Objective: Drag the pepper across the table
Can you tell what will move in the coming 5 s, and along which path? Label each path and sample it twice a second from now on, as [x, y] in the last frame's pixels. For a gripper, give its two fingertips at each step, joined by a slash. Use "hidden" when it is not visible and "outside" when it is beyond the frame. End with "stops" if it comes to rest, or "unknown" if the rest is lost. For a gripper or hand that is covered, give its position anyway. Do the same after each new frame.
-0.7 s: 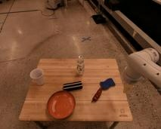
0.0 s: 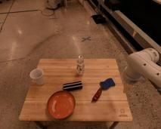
robot's right gripper: [123, 92]/[120, 77] [123, 92]/[120, 77] [123, 92]/[120, 77] [123, 92]/[120, 77] [123, 92]/[119, 77] [111, 92]/[105, 78] [105, 96]/[97, 83] [102, 99]/[93, 87] [100, 100]/[90, 90] [97, 98]/[90, 92] [97, 98]/[94, 94]

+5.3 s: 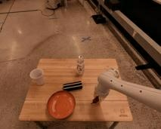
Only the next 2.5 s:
red pepper: [97, 97] [96, 103] [94, 107] [93, 110] [92, 116] [92, 120]
robot's right gripper: [97, 100]/[93, 96] [95, 107]/[91, 103] [93, 110]/[89, 106] [92, 113]/[88, 110] [94, 123]/[84, 114] [96, 127]/[80, 114]

